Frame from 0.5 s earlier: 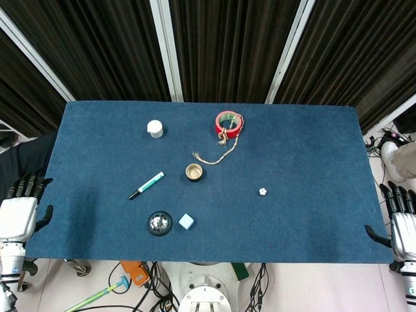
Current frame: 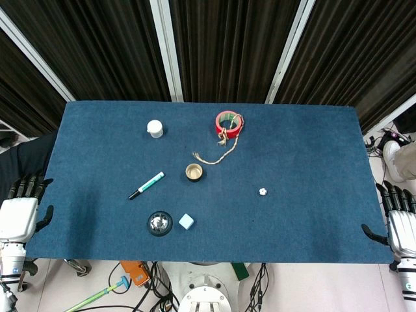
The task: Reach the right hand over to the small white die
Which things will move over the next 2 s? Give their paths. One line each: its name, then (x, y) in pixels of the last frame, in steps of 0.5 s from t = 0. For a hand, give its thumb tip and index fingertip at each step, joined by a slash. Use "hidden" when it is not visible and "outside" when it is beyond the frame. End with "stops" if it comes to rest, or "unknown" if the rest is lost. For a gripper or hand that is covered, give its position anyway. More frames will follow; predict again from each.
right robot hand: (363, 225)/(376, 184) (324, 214)/(326, 188) (282, 198)/(283, 184) (264, 197)/(265, 185) (258, 196)/(259, 185)

